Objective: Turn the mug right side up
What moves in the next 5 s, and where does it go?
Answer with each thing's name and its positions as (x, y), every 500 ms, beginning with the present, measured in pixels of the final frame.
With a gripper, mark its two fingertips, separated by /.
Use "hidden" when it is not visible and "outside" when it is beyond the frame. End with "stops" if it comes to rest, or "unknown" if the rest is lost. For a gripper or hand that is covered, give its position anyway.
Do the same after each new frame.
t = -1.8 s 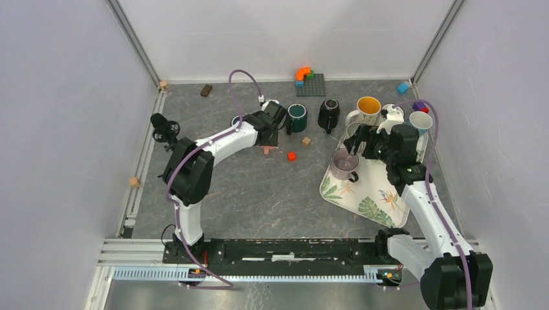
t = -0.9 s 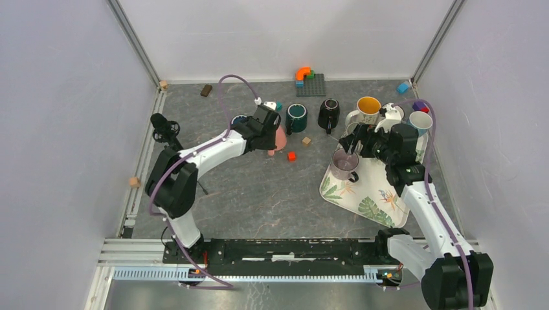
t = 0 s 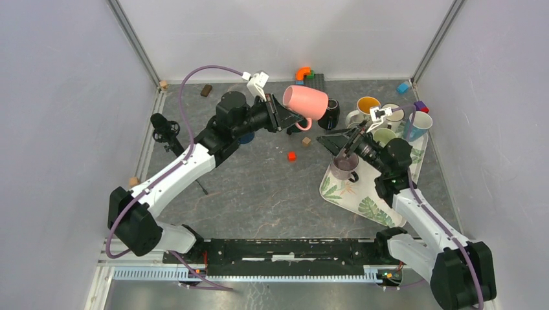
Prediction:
pink mug: (305, 104) (313, 102) (317, 102) (317, 104) (316, 105) (313, 108) (328, 112) (354, 118) (393, 122) (416, 135) (412, 149)
robot's left gripper: (300, 116)/(302, 116) (308, 113)/(309, 113) (311, 116)/(311, 117) (311, 119)/(312, 119) (310, 120)/(311, 120) (308, 121)/(313, 124) (296, 126)/(306, 132) (287, 134)/(300, 141) (283, 142)/(296, 149) (283, 146)/(296, 153) (282, 149)/(295, 155)
robot's right gripper: (317, 137)/(326, 132) (311, 134)/(313, 128) (308, 133)/(307, 126) (305, 130)/(304, 126) (302, 128)/(302, 128) (302, 129)/(303, 129) (315, 131)/(317, 131) (341, 136)/(344, 136) (383, 138)/(386, 139) (408, 152)/(411, 154) (400, 169)/(402, 170)

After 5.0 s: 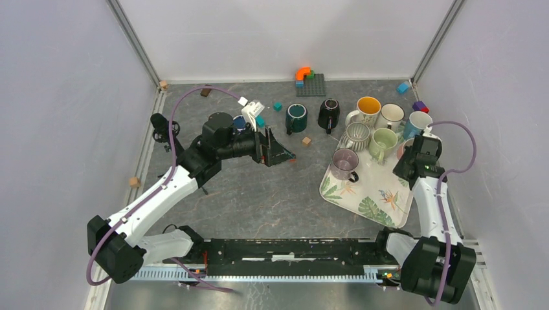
robot's left gripper: (282, 149)/(295, 155) (282, 149)/(295, 156) (282, 150)/(295, 156) (281, 150)/(295, 156) (281, 150)/(295, 156) (282, 151)/(295, 157) (278, 151)/(294, 155) (252, 137)/(274, 137) (232, 135)/(253, 132) (234, 135)/(254, 133) (240, 139)/(260, 137)
robot's right gripper: (399, 170)/(402, 171) (396, 173)/(399, 174) (396, 169)/(398, 170) (396, 168)/(400, 169) (396, 162)/(404, 165) (397, 151)/(417, 159) (387, 137)/(412, 146) (353, 131)/(377, 135) (334, 134)/(356, 134) (338, 131)/(361, 128) (338, 131)/(362, 128)

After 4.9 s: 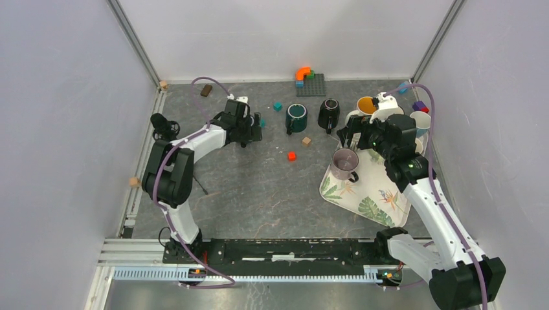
dark blue mug: (244, 129) (245, 129) (245, 129) (245, 128) (245, 128) (245, 128) (249, 119) (279, 105) (298, 100) (303, 102) (305, 97)
robot's left gripper: (240, 138)/(260, 137) (238, 136)/(250, 135) (240, 136)/(248, 136) (242, 135)/(245, 135) (239, 136)/(247, 136) (242, 138)/(244, 138) (246, 130)/(249, 130) (274, 120)/(276, 120) (294, 118)/(296, 118) (299, 119)/(301, 119) (302, 115)/(303, 115)
robot's right gripper: (338, 131)/(362, 128) (339, 131)/(363, 128) (339, 132)/(363, 128) (339, 132)/(363, 129) (339, 132)/(363, 129) (339, 132)/(363, 129) (335, 133)/(358, 130) (323, 134)/(340, 131) (316, 133)/(328, 127) (316, 125)/(328, 122) (315, 128)/(324, 123)

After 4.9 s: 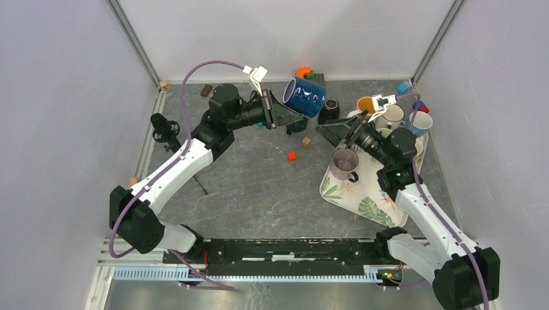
dark blue mug: (305, 98) (306, 93) (310, 97) (311, 97) (311, 98) (310, 103) (315, 108) (327, 115) (357, 130) (377, 146) (376, 163)
robot's left gripper: (301, 116)/(302, 116) (304, 112)/(305, 113) (307, 116)/(308, 116) (308, 116)/(309, 117) (308, 116)/(309, 117) (305, 119)/(311, 121) (297, 125)/(308, 128) (286, 129)/(301, 132) (273, 133)/(291, 137) (272, 136)/(290, 141) (273, 139)/(290, 144)
robot's right gripper: (316, 127)/(326, 122) (306, 129)/(309, 123) (301, 126)/(302, 120) (300, 124)/(300, 122) (300, 124)/(300, 123) (300, 127)/(301, 126) (306, 132)/(308, 131) (316, 136)/(319, 135) (344, 146)/(347, 146) (372, 167)/(376, 167) (371, 186)/(375, 186)

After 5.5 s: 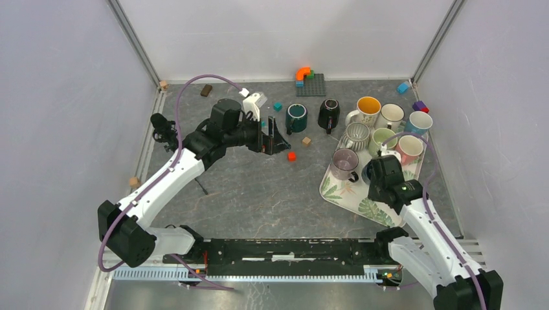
robot's left gripper: (273, 142)/(290, 146) (274, 143)/(290, 147) (275, 143)/(291, 148) (275, 143)/(291, 148) (276, 139)/(294, 142) (278, 123)/(298, 128) (278, 124)/(295, 130) (285, 123)/(295, 126) (289, 124)/(293, 125) (286, 128)/(289, 129) (289, 120)/(291, 121)
robot's right gripper: (372, 193)/(376, 194) (370, 195)/(374, 195) (369, 186)/(375, 187) (366, 178)/(380, 179) (359, 159)/(386, 160) (351, 145)/(376, 144) (348, 141)/(372, 138) (347, 140)/(371, 137) (347, 140)/(371, 137) (343, 143)/(366, 141) (340, 144)/(362, 142)

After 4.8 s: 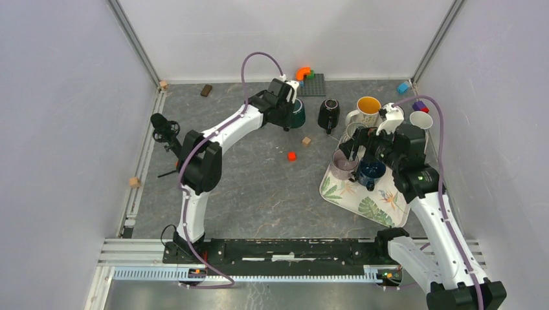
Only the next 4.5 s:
dark green mug: (293, 115) (302, 105) (312, 97) (323, 92) (329, 91) (334, 92) (334, 93) (333, 95) (333, 103) (337, 110)
robot's left gripper: (288, 123)/(290, 124) (294, 115)/(297, 116) (306, 111)/(308, 111) (318, 108)/(319, 107) (326, 106)/(327, 106) (328, 109)/(329, 109) (327, 110)/(328, 110) (327, 110)/(331, 110) (317, 116)/(326, 117) (303, 123)/(317, 126)
robot's right gripper: (341, 145)/(363, 142) (335, 142)/(355, 140) (321, 138)/(335, 136) (320, 124)/(325, 121) (321, 117)/(322, 115) (319, 115)/(319, 114) (319, 115)/(319, 115) (319, 117)/(319, 117) (321, 123)/(322, 123) (332, 133)/(334, 133)

